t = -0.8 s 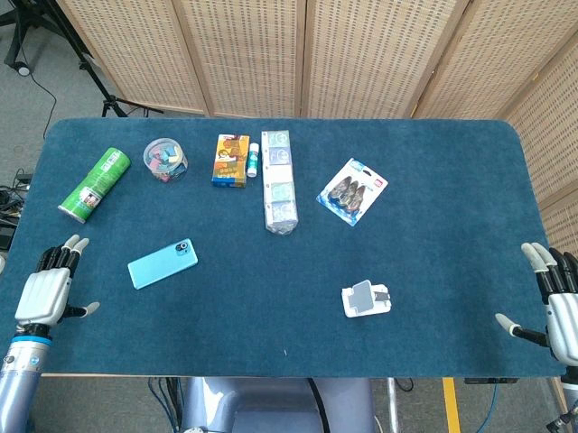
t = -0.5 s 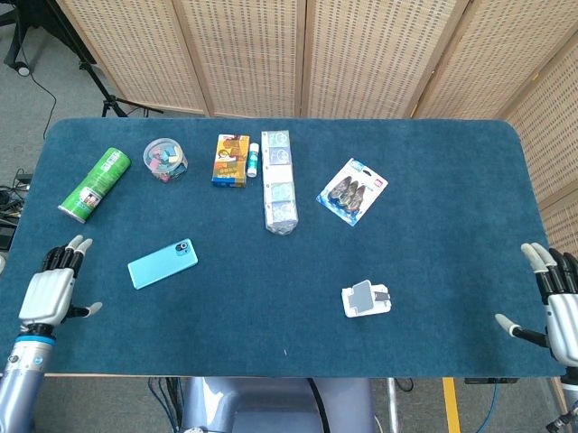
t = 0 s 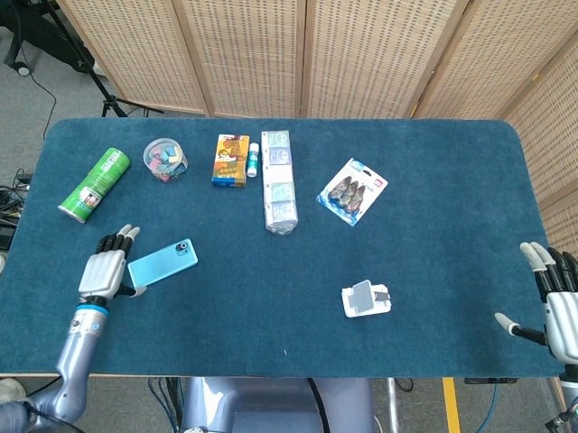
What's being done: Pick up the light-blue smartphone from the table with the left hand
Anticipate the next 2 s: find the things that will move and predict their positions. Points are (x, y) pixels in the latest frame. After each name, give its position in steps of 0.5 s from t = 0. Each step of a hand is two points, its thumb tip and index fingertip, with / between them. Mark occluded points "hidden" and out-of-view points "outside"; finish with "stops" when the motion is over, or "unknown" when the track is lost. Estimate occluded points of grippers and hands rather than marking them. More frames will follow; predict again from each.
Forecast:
left hand: (145, 289)/(138, 228) (167, 281)/(161, 226) (166, 278)/(162, 238) (158, 272)/(157, 252) (151, 258)/(153, 231)

